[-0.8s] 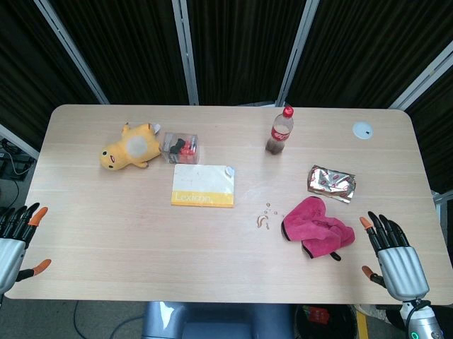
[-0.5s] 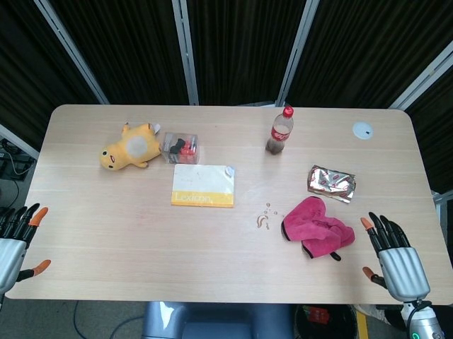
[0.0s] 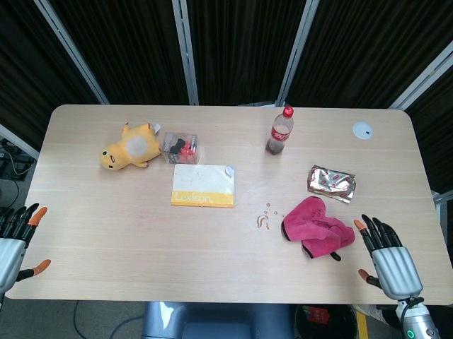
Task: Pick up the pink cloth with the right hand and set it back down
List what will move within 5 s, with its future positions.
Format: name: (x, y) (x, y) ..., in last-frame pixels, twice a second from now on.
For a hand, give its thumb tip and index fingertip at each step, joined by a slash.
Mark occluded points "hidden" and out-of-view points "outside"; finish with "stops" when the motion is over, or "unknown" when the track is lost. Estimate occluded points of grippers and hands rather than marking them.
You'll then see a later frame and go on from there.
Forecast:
pink cloth: (316, 228) (316, 228) (316, 228) (315, 228) (314, 228) (310, 228) (299, 231) (274, 226) (252, 225) (256, 220) (271, 214)
right robot hand: (359, 270)/(355, 220) (344, 263)/(333, 216) (340, 259)/(333, 214) (334, 257)/(329, 212) (328, 252)/(324, 214) (320, 243)/(316, 222) (304, 239)/(302, 223) (276, 233)/(274, 218) (253, 233)/(250, 218) (261, 228)/(258, 213) (282, 222)/(281, 206)

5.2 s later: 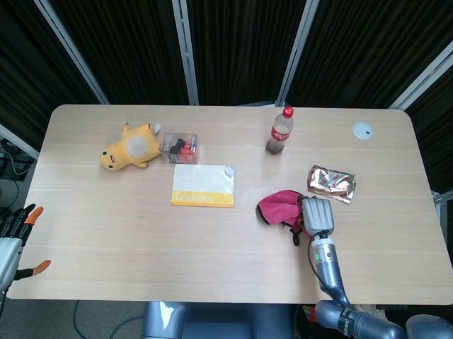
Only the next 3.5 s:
pink cloth: (286, 211) (311, 210) (287, 213) (249, 218) (265, 213) (300, 214) (315, 219) (312, 224)
right robot hand: (301, 220)/(299, 202) (324, 218)/(323, 201) (290, 224)/(290, 210) (251, 229)/(249, 215) (269, 217)/(268, 203) (306, 216)/(307, 200) (328, 228)/(330, 193) (338, 238)/(340, 188)

